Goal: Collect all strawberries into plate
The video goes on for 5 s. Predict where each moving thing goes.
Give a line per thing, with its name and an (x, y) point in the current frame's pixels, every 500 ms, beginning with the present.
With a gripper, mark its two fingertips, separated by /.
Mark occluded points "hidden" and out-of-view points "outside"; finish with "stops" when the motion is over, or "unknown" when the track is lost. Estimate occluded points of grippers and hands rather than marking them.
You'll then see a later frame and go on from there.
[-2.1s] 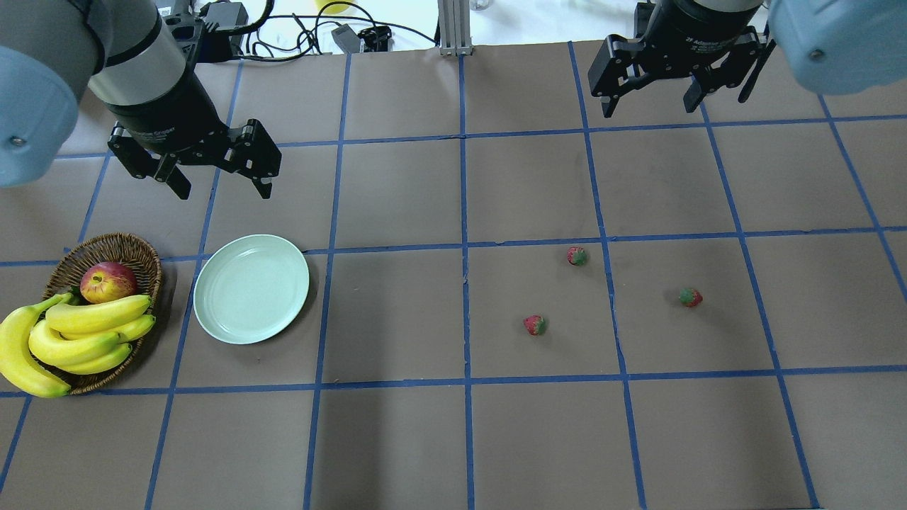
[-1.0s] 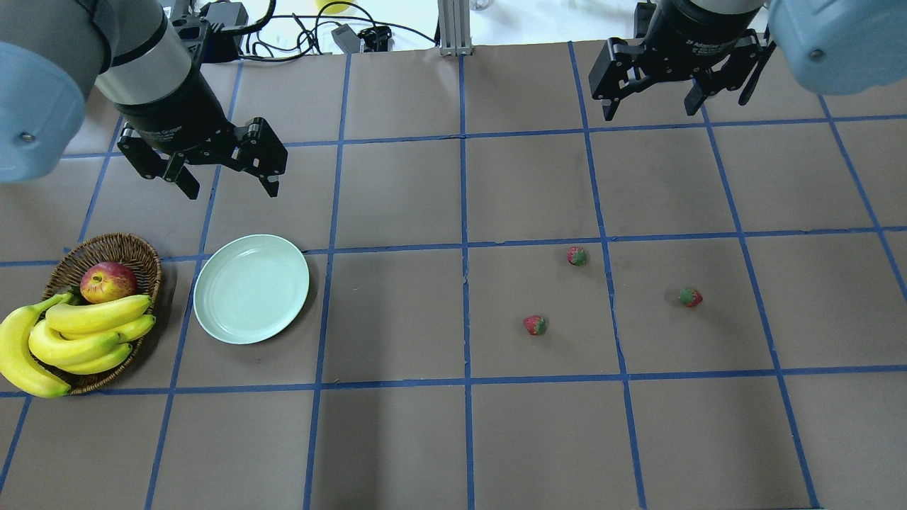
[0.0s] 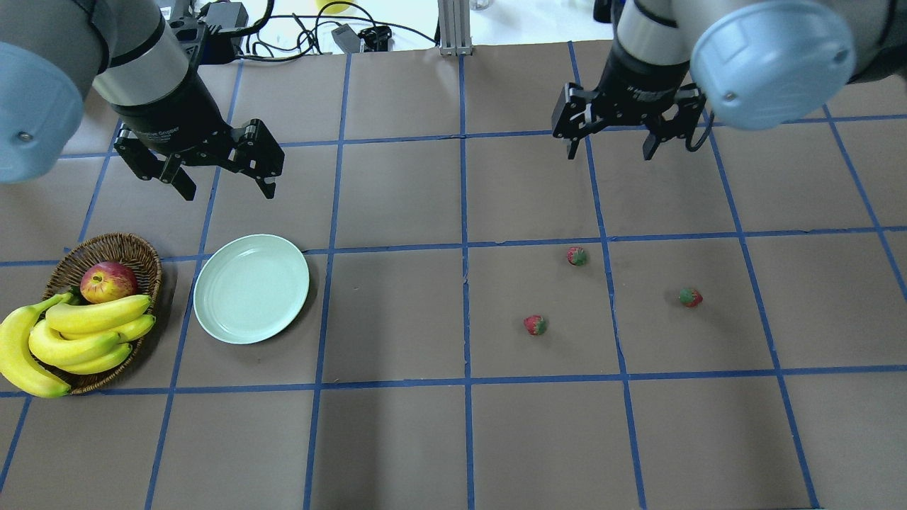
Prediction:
red strawberry: (534, 324) (534, 324) (534, 324) (535, 324) (536, 321) (480, 302) (417, 291) (408, 295) stops
robot's right gripper: (572, 154)/(642, 156) (521, 249)/(579, 254) (518, 301)/(571, 307) (519, 319)/(563, 324) (529, 318)/(547, 321) (479, 294)/(498, 297) (410, 286)/(428, 289) (399, 284)/(431, 288) (458, 236)/(510, 241) (548, 226)/(600, 227) (558, 253)/(605, 252)

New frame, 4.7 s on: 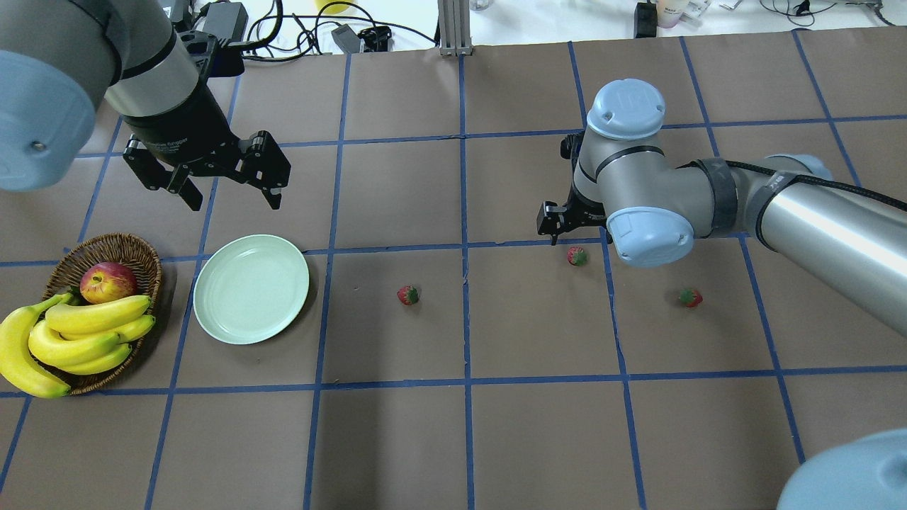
red strawberry: (577, 256) (577, 256) (576, 254) (522, 262) (449, 284) (445, 287) stops
robot's right gripper: (556, 238)/(607, 237) (562, 257)/(598, 257) (567, 257)/(588, 257) (515, 257)/(532, 259) (432, 285)/(449, 288) (422, 290)/(458, 293) (486, 256)/(537, 260) (600, 247)/(656, 248) (657, 275)/(712, 277) (662, 295)/(701, 297) (685, 292)/(705, 292)

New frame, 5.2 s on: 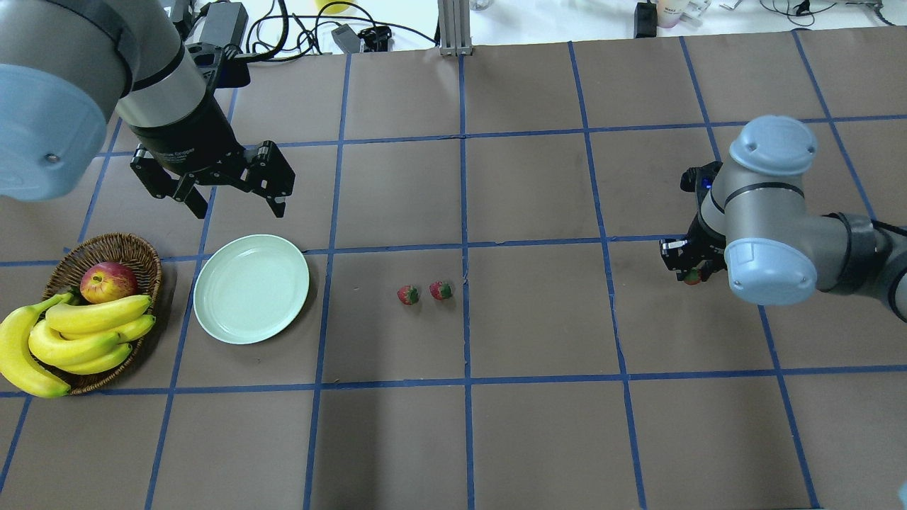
red strawberry: (692, 275) (573, 266) (454, 258) (417, 266) (420, 274) stops
robot's right gripper: (678, 273)/(699, 274) (574, 234)/(592, 236) (439, 248)/(457, 249) (408, 267)/(428, 267) (424, 243)/(473, 243) (549, 175)/(614, 175) (623, 154)/(695, 155) (622, 130)/(695, 131) (589, 135)/(663, 135) (591, 137)/(666, 134) (598, 131)/(674, 128)

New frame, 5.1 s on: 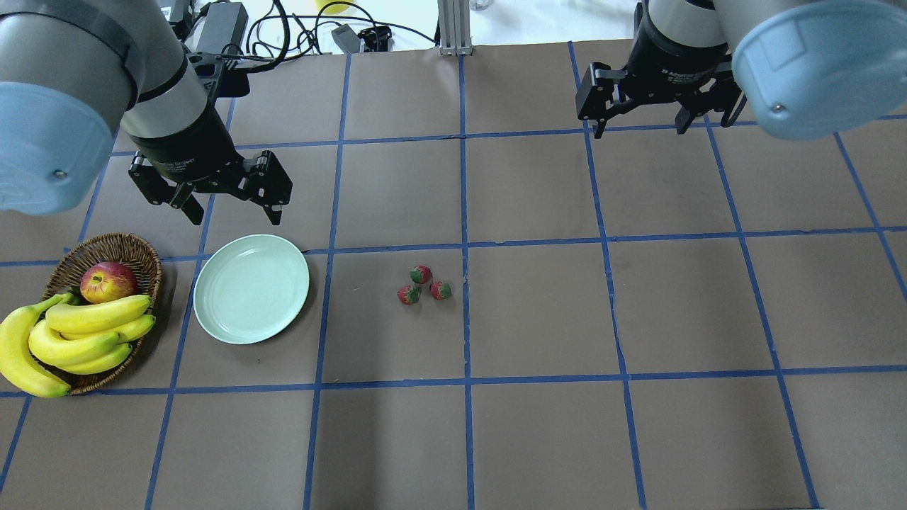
robot's left gripper: (204, 220)/(276, 219) (204, 220)/(276, 219) (204, 220)/(276, 219) (211, 218)/(280, 215) (286, 238)/(345, 225) (333, 276)/(387, 260) (361, 277)/(412, 263) (374, 290)/(424, 285) (377, 303)/(424, 303) (387, 293)/(425, 293) (396, 298)/(417, 298)

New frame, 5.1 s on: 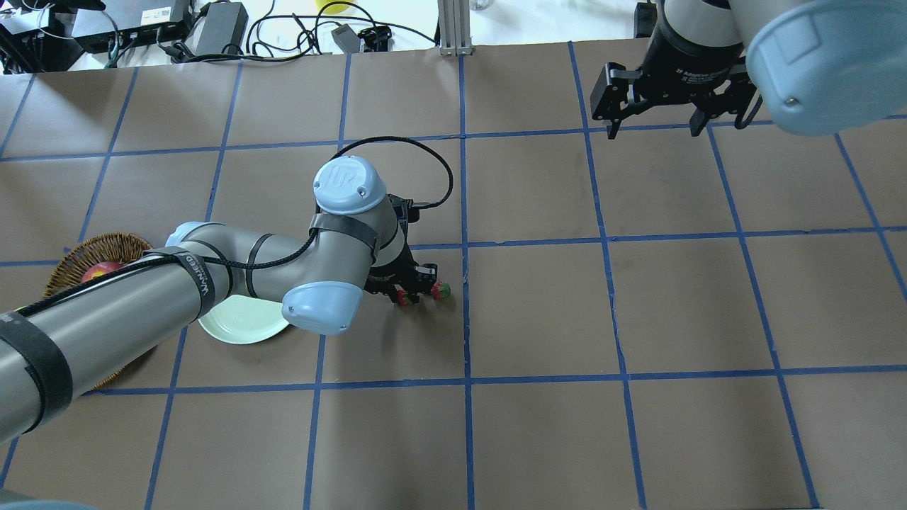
red strawberry: (407, 296) (393, 275) (338, 240) (267, 262) (252, 283) (244, 292) stops
robot's left gripper: (397, 298)/(415, 298) (387, 277)/(406, 277) (329, 241)/(349, 242) (258, 264)/(278, 266) (241, 283)/(267, 285) (250, 267)/(301, 264) (336, 258)/(380, 230) (383, 259)/(421, 226) (397, 275)/(433, 244) (405, 283)/(429, 262) (405, 265)/(420, 254)

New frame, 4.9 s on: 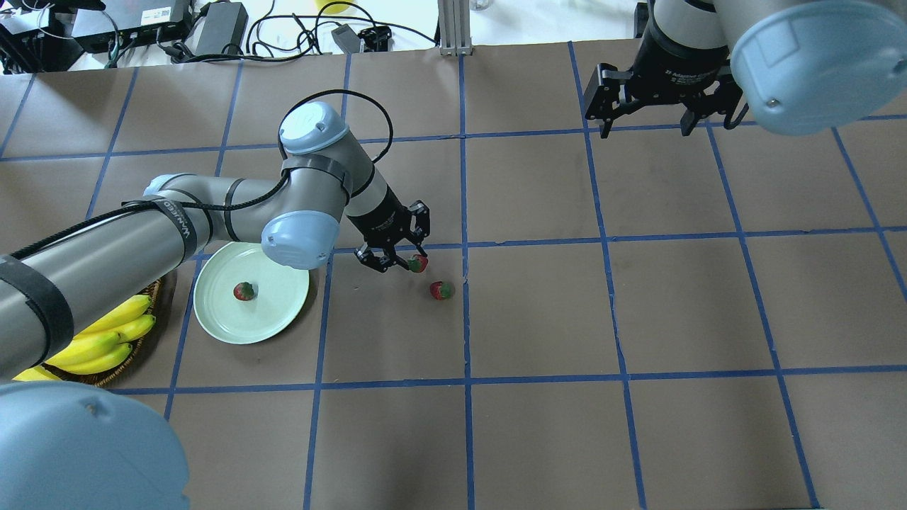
red strawberry: (441, 290) (441, 290) (441, 290) (441, 290) (441, 290) (441, 290) (441, 290) (441, 290) (441, 290) (437, 271) (408, 251)
red strawberry: (417, 262) (365, 258) (298, 266) (271, 282) (270, 298) (261, 310) (252, 322) stops
robot's left gripper: (407, 268)/(421, 256) (357, 259)/(375, 251) (286, 265)/(305, 262) (250, 274)/(271, 274) (248, 274)/(295, 270) (346, 272)/(395, 251) (399, 276)/(437, 241) (416, 288)/(451, 252) (420, 305)/(452, 273) (434, 273)/(446, 261) (389, 251)/(404, 242)

